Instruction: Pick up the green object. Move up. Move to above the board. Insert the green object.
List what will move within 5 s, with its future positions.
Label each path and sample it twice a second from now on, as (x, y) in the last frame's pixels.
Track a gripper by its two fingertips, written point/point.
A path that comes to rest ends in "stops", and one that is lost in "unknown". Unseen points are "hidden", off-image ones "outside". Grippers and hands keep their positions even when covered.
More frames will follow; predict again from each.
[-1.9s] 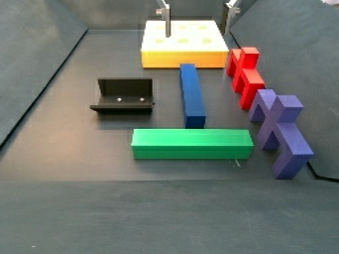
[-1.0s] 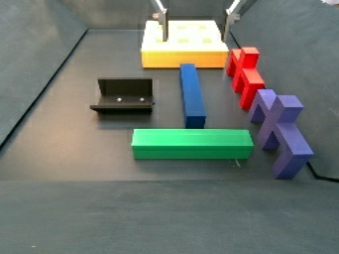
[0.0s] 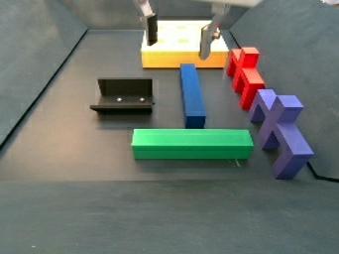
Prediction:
gripper: (152, 43)/(200, 55) (155, 63)/(193, 82) (166, 80)/(191, 104) (173, 95)/(194, 127) (179, 100)/(195, 133) (187, 107)/(198, 142) (190, 119)/(199, 155) (194, 127)/(202, 162) (196, 137)/(200, 153) stops

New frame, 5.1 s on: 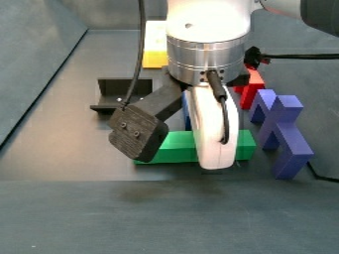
green rectangular bar: (194, 146) (193, 136) (202, 72) (214, 1) hidden hidden hidden hidden hidden hidden (190, 1)
gripper: (196, 137)/(199, 152) (196, 128)/(200, 144) (205, 74)/(211, 89) outside outside outside outside outside outside outside outside

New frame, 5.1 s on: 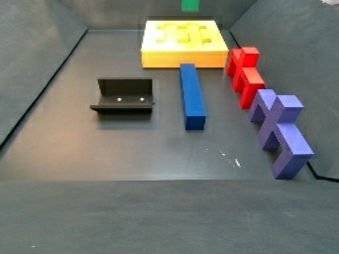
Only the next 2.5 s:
green rectangular bar: (190, 1) (194, 12) (196, 24) (197, 29) (196, 31) (196, 32)
gripper: outside (186, 7)/(198, 7) (187, 21)/(200, 21) (189, 25)/(201, 25) (188, 27)/(200, 26) (187, 29)/(199, 28)

